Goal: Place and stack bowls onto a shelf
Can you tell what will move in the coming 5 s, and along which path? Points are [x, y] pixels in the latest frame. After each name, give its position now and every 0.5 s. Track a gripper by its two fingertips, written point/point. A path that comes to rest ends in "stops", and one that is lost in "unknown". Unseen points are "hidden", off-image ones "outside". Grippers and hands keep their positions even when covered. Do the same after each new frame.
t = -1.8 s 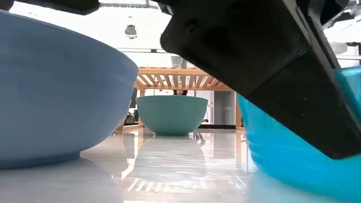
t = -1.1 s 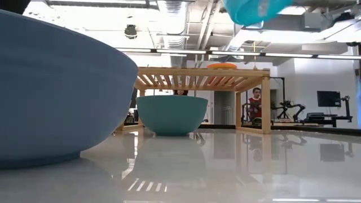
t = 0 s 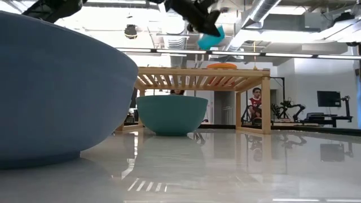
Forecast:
translucent cyan bowl: [212, 37] [221, 54] [222, 62] [221, 62] [221, 65] stops
robot's left gripper: [220, 34]/[220, 34] [228, 52]/[228, 52] [229, 63]/[229, 63] [229, 62]/[229, 62] [224, 50]/[227, 51] [202, 7]/[203, 4] [148, 4]/outside [108, 63]/[96, 51] [86, 115]/[76, 113] [80, 116]/[79, 116] [80, 34]/[80, 34]

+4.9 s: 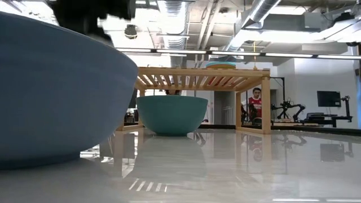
cream bowl: [85, 54] [131, 19] [145, 35] [151, 63] [153, 64] stops
robot's left gripper: [77, 60]/[77, 60] outside [154, 45]/[154, 45] [156, 67]/[156, 67] [157, 67]/[157, 67] [157, 66]/[158, 66] [164, 44]/[167, 42] outside outside [15, 29]/outside outside

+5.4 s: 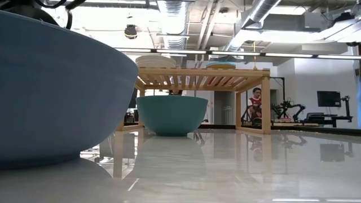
pink bowl: hidden hidden [52, 6] [146, 7] [144, 20] [152, 38] [153, 47] [154, 52] [155, 56] [157, 58] [158, 59]
slate blue bowl: [52, 90] [61, 89] stops
robot's left gripper: outside outside [53, 4]/[53, 4] [129, 15]/[129, 15] [133, 26]/[133, 26] [136, 44]/[136, 44] [140, 52]/[140, 52] [141, 58]/[141, 58] [139, 58]/[139, 58] [143, 62]/[143, 62] [143, 62]/[143, 62]

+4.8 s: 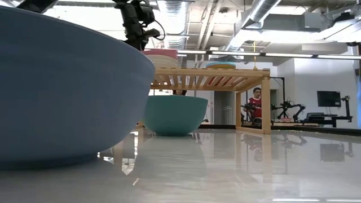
teal green bowl: [172, 115] [172, 115] [172, 115] [172, 115] [172, 115] [170, 114] [166, 113] [162, 112] hidden hidden [159, 15]
robot's left gripper: [142, 62]/[142, 62] [142, 62]/[146, 61] [136, 52]/[144, 49] [155, 21]/[160, 16] [171, 15]/[173, 6] [158, 71]/[154, 60] [153, 111]/[141, 110] [153, 122]/[152, 122] [162, 79]/[162, 79] outside [167, 13]/[167, 13]

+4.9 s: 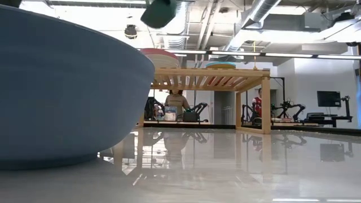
teal green bowl: [159, 12] [157, 30] [155, 45] [155, 46] [156, 47] [156, 48] [156, 51] stops
robot's left gripper: [171, 3]/[171, 3] [158, 46]/[158, 46] [157, 46]/[157, 46] [159, 45]/[159, 45] [157, 45]/[156, 44] [159, 28]/[160, 27] [157, 38]/[157, 38] [159, 40]/[159, 40] [162, 27]/[162, 27] outside [81, 53]/[45, 10]

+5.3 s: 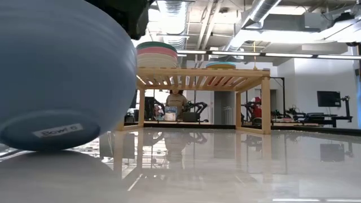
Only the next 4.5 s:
slate blue bowl: [54, 73] [80, 82] [77, 84] [74, 86] [90, 73] [119, 52] [148, 30] [154, 32] [155, 40] [156, 49]
robot's left gripper: [68, 103]/[39, 84] [95, 65]/[76, 31] [113, 86]/[99, 70] [109, 119]/[103, 112] [97, 71]/[97, 71] [155, 16]/[155, 16] [141, 26]/[141, 26] [143, 47]/[143, 47] [143, 52]/[144, 51] [141, 52]/[148, 50]

